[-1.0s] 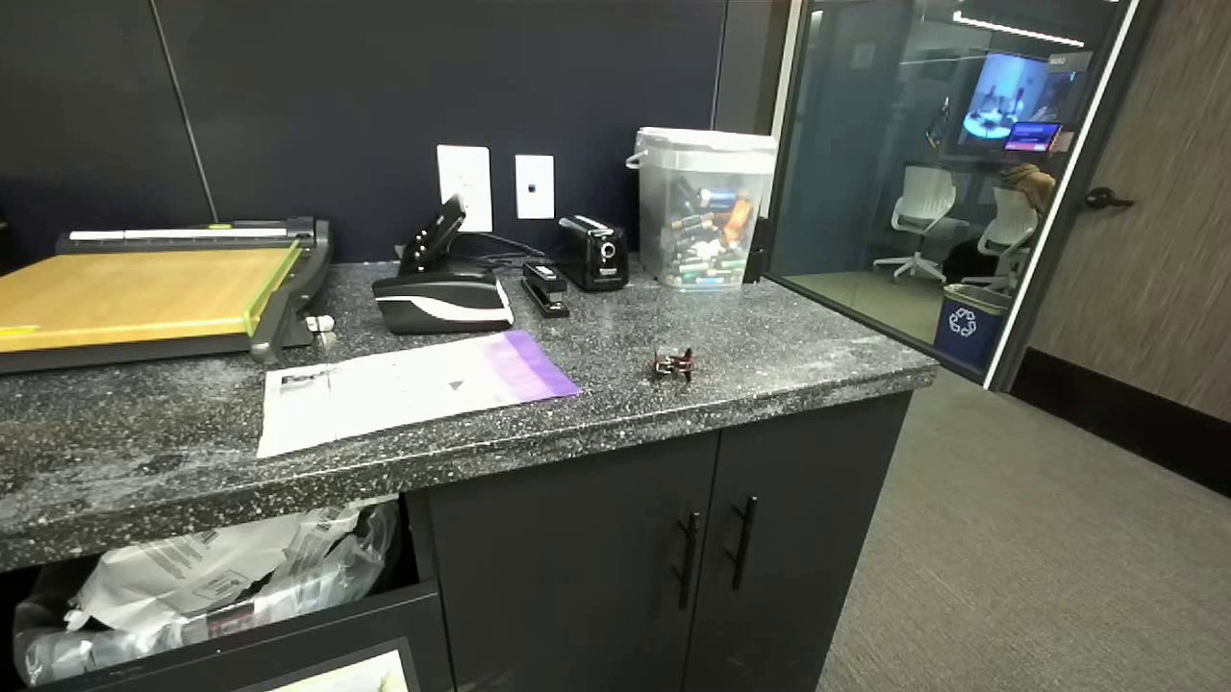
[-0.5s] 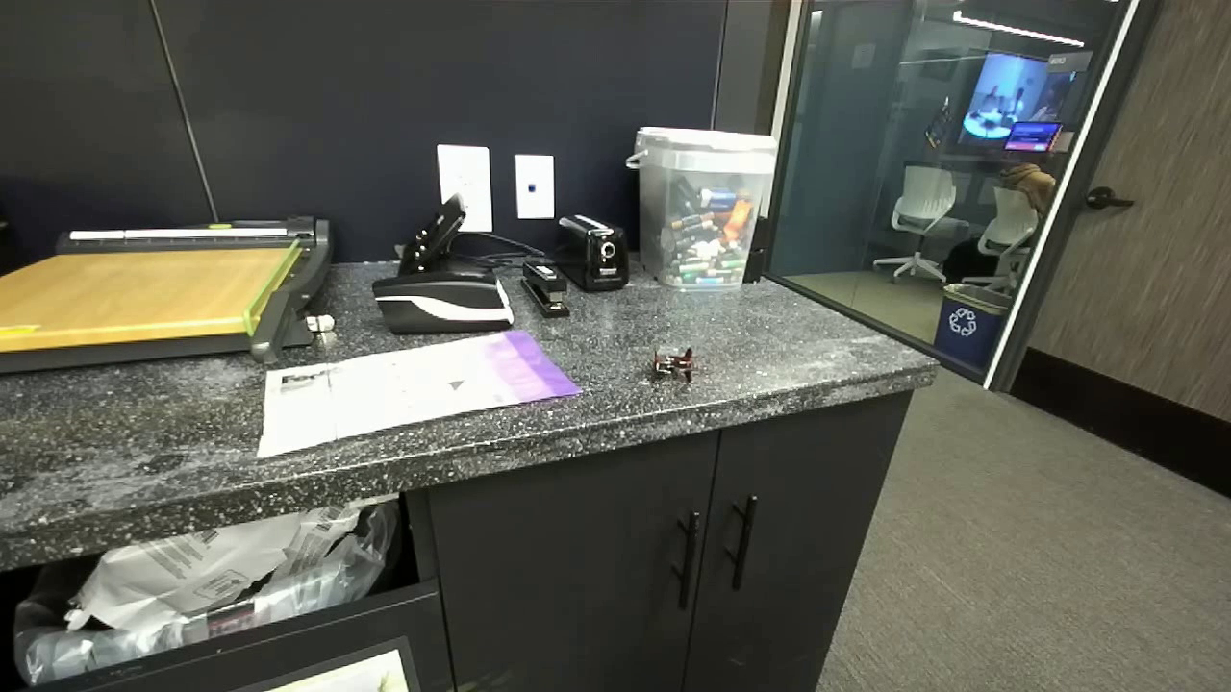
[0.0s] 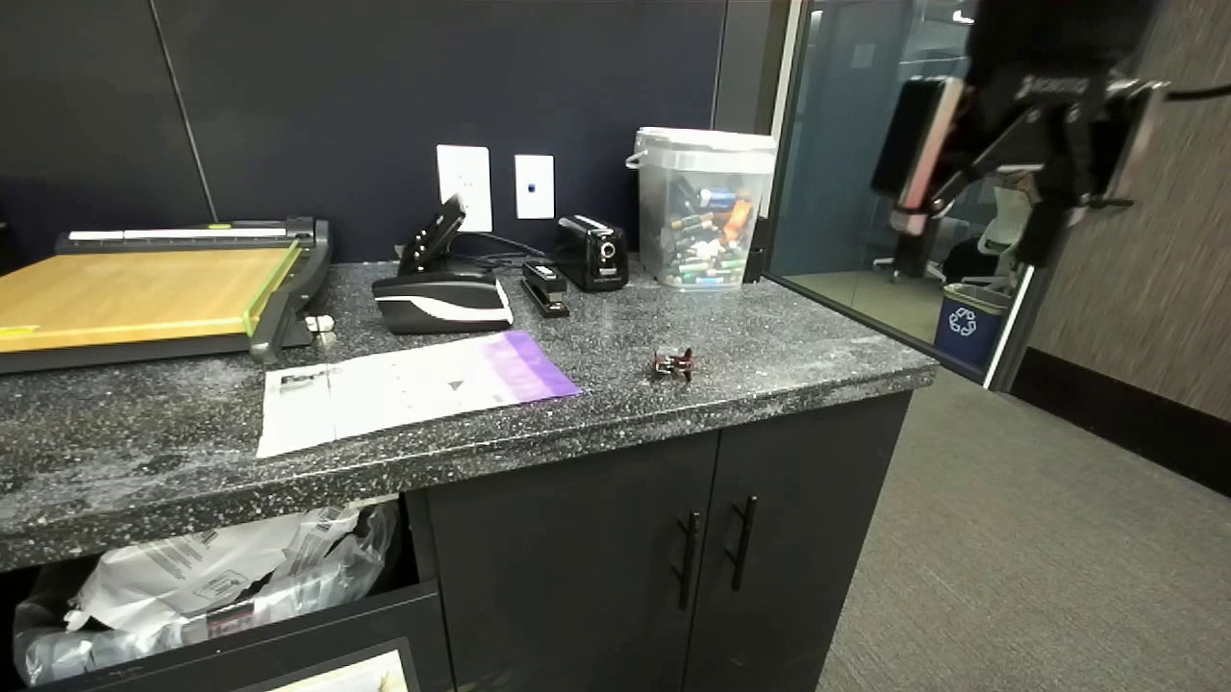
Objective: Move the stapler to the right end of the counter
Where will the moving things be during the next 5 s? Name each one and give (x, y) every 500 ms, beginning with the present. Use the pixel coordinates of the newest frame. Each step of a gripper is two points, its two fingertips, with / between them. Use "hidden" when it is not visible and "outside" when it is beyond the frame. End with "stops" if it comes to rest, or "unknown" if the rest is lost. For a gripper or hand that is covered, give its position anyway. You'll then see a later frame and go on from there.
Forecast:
small dark staple remover: (673, 365) (673, 365) (673, 365) (673, 365) (655, 367) (643, 348) (727, 279) (895, 265) (994, 336) (935, 331) (899, 342)
gripper: (1031, 258)/(915, 268) (830, 317)/(745, 320) (747, 324)/(674, 319) (712, 345)/(643, 338) (663, 366)/(601, 362) (650, 359)/(626, 358) (714, 268)/(692, 266) (913, 272)/(890, 272) (1012, 343)/(987, 342) (947, 333)/(924, 332) (912, 340)/(891, 339)

